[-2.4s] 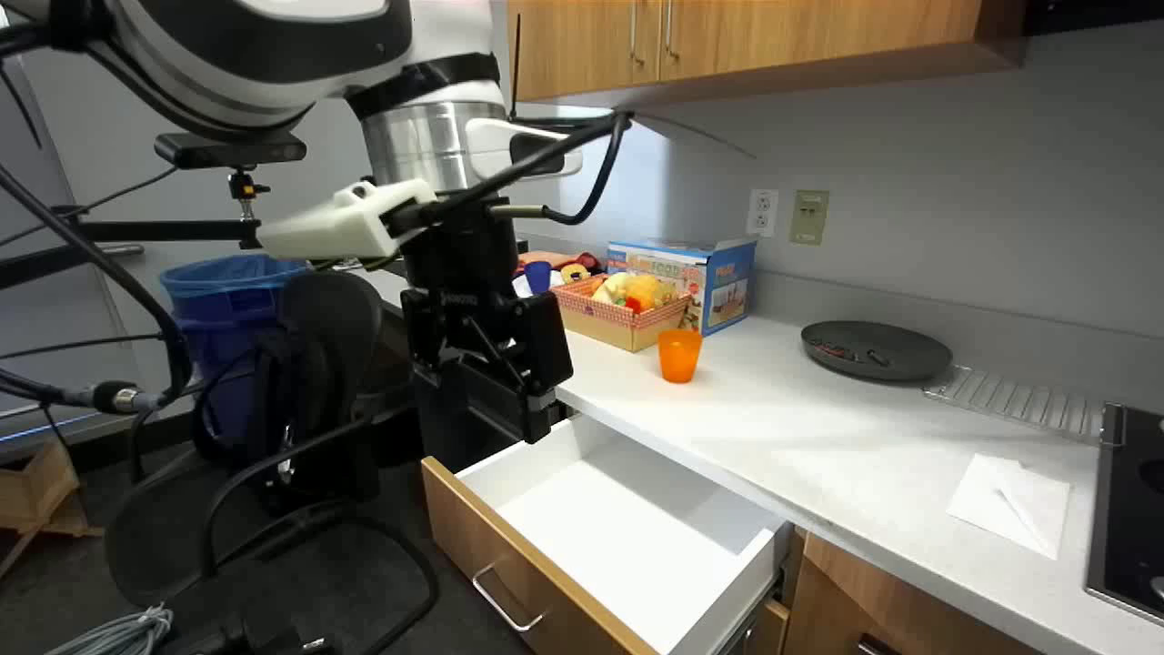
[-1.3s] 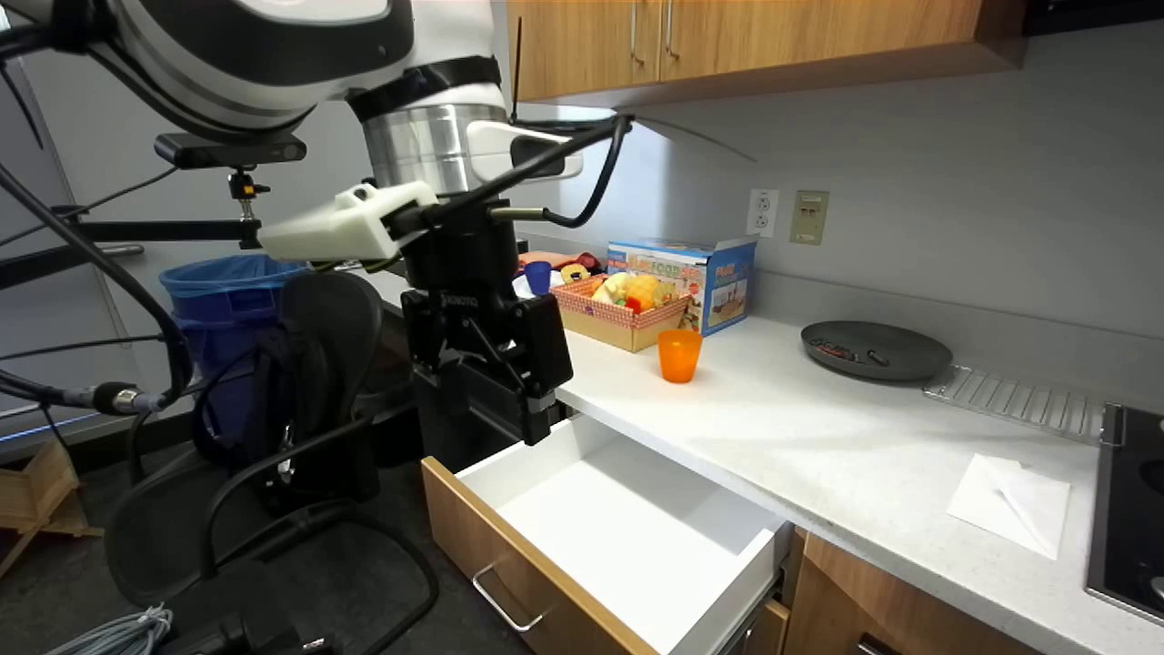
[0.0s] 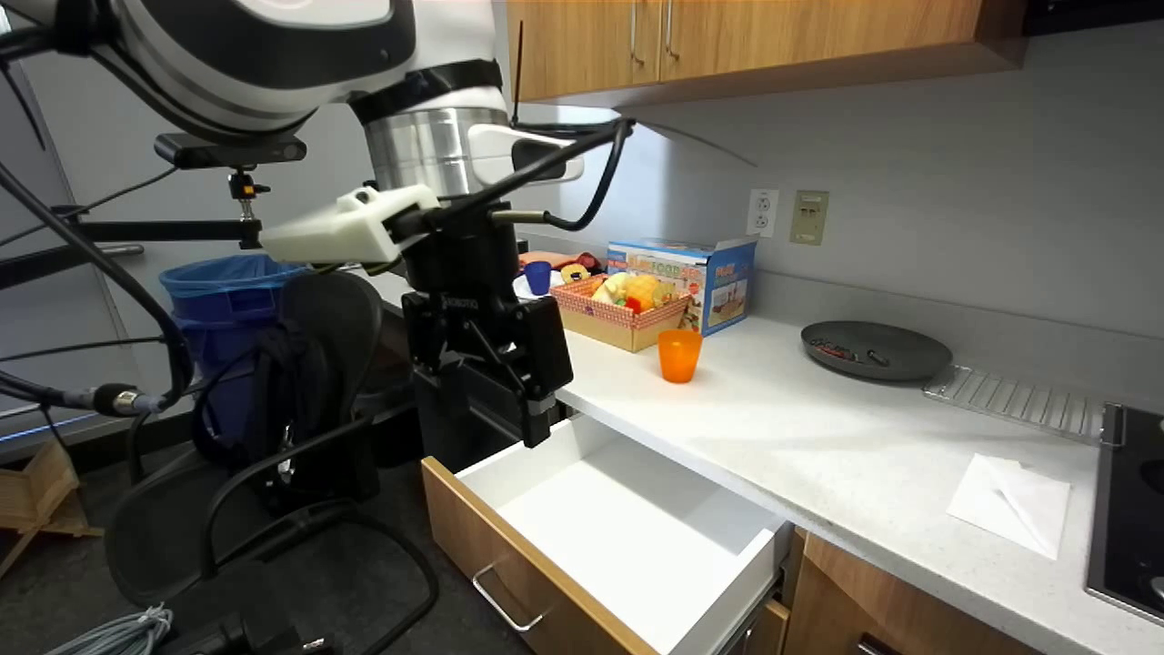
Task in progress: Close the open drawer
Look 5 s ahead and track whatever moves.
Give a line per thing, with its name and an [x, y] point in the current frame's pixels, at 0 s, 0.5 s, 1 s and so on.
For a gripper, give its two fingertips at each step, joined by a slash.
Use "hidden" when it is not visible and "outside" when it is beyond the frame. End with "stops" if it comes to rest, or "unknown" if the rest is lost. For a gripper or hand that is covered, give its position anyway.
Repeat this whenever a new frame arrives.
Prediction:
white drawer with wooden front: [597, 542] [597, 542] [597, 542] [597, 542] [597, 542] [597, 542] [598, 542] [600, 542] [608, 541] [619, 540] [639, 538]
gripper: [539, 438]/[465, 415] [550, 491]/[480, 454] [545, 559]/[486, 506] [527, 607]/[475, 548] [510, 651]/[461, 590] outside/[463, 625] outside/[492, 645] outside/[534, 639] outside/[540, 639] outside/[564, 629] outside/[607, 609]

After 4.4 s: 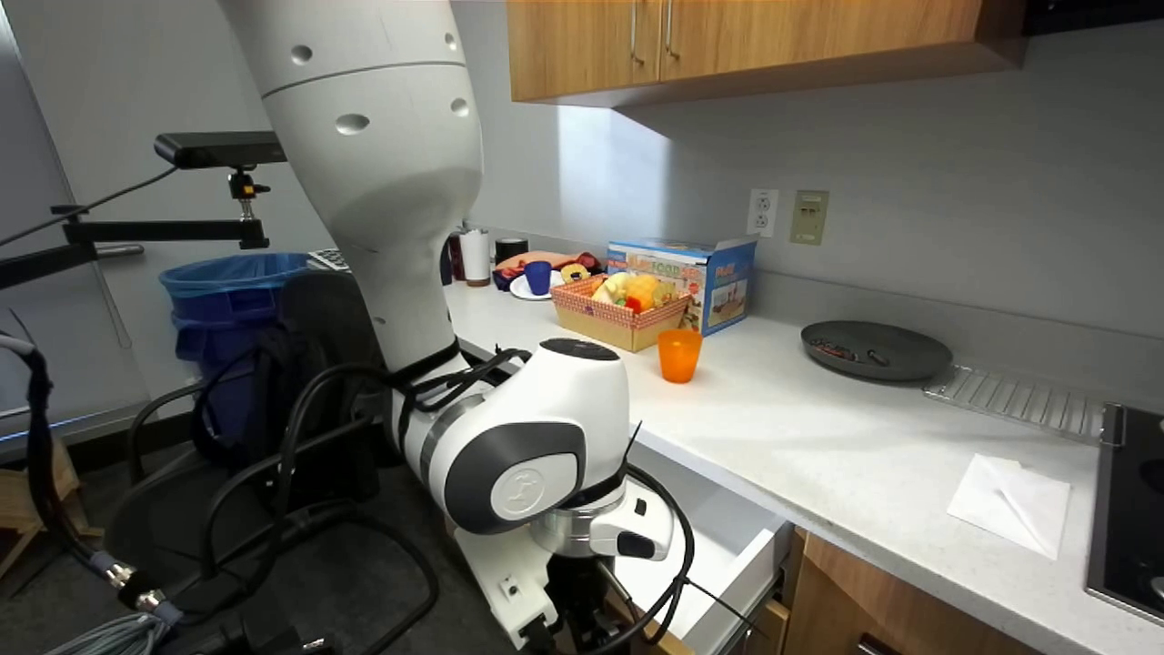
white drawer with wooden front: [615, 540] [635, 538] [654, 536] [668, 532] [673, 529] [678, 526] stops
gripper: outside/[554, 632] outside/[600, 614] [685, 637]/[640, 584] [734, 603]/[691, 553] [769, 587]/[726, 540] [769, 591]/[729, 543] [773, 595]/[734, 546] [754, 588]/[717, 539] [719, 577]/[685, 526] [711, 544]/[677, 492] [723, 505]/[685, 453]

